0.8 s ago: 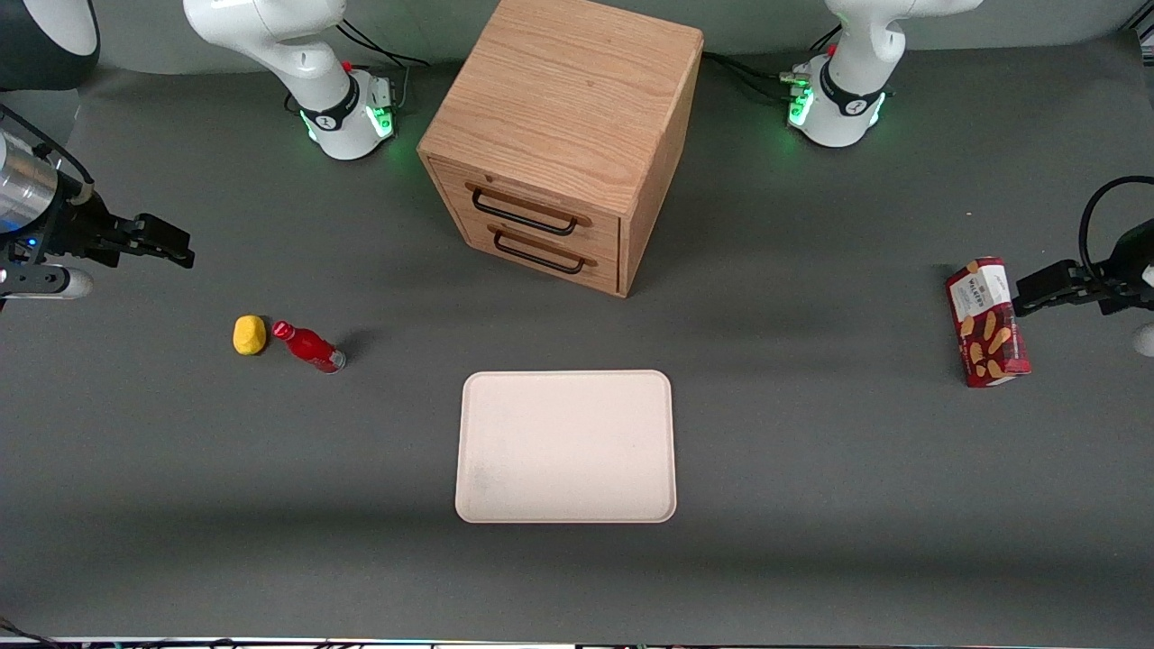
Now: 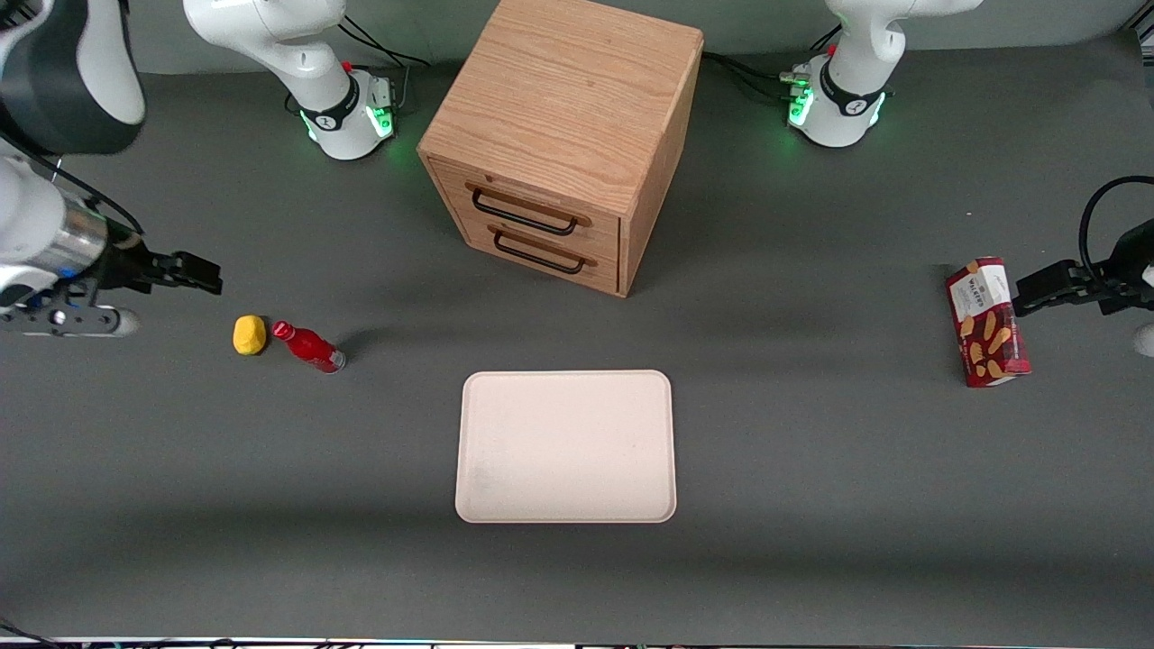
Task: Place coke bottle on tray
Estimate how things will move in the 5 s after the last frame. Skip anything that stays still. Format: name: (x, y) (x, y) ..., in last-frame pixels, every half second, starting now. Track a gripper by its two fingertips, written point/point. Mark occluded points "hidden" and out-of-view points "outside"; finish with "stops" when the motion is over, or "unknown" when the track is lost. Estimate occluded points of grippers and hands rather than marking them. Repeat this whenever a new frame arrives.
red coke bottle: (310, 348) (310, 348) (310, 348) (310, 348) (309, 348) (292, 346) (243, 337) (318, 379) (397, 422) (469, 477) (482, 484)
gripper: (155, 288)/(219, 289) (242, 326)/(294, 325) (261, 331)/(310, 330) (267, 339)/(313, 336) (284, 340)/(303, 339) (259, 341)/(280, 339) (205, 326)/(230, 324) (242, 355)/(270, 349) (367, 413)/(392, 410) (459, 474)/(482, 472) (453, 473)/(475, 471)

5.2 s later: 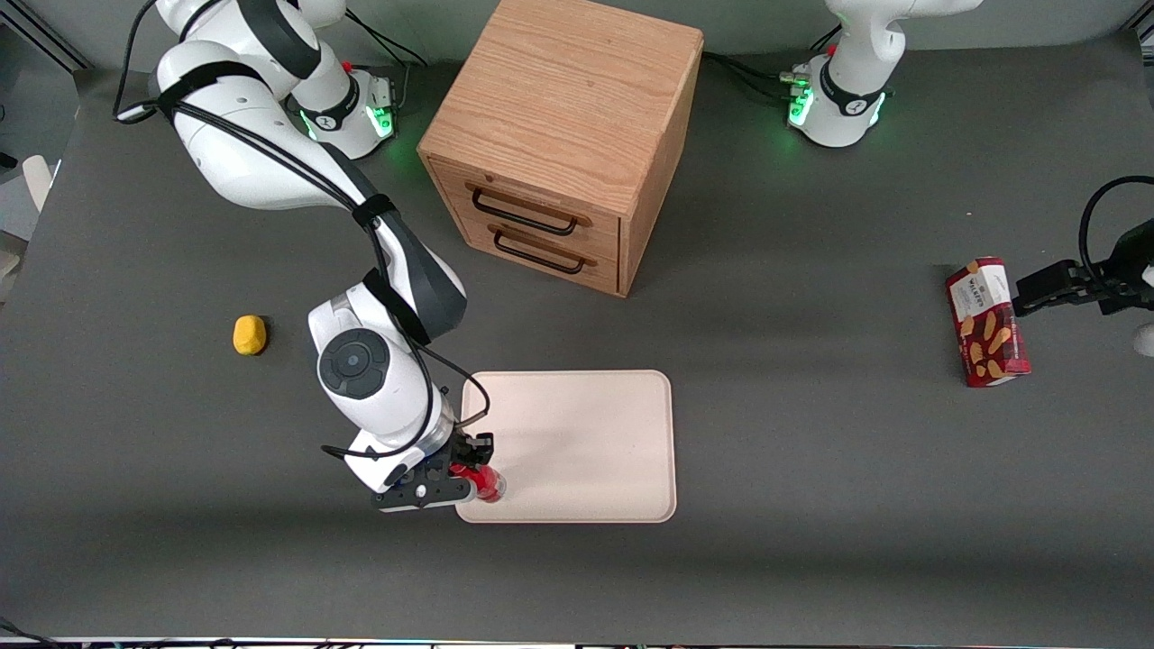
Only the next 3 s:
gripper: (454, 470)/(477, 468) (458, 465)/(479, 463) (441, 467)/(491, 461) (405, 462)/(465, 458) (306, 413)/(368, 409) (207, 308)/(268, 306) (170, 267)/(232, 268)

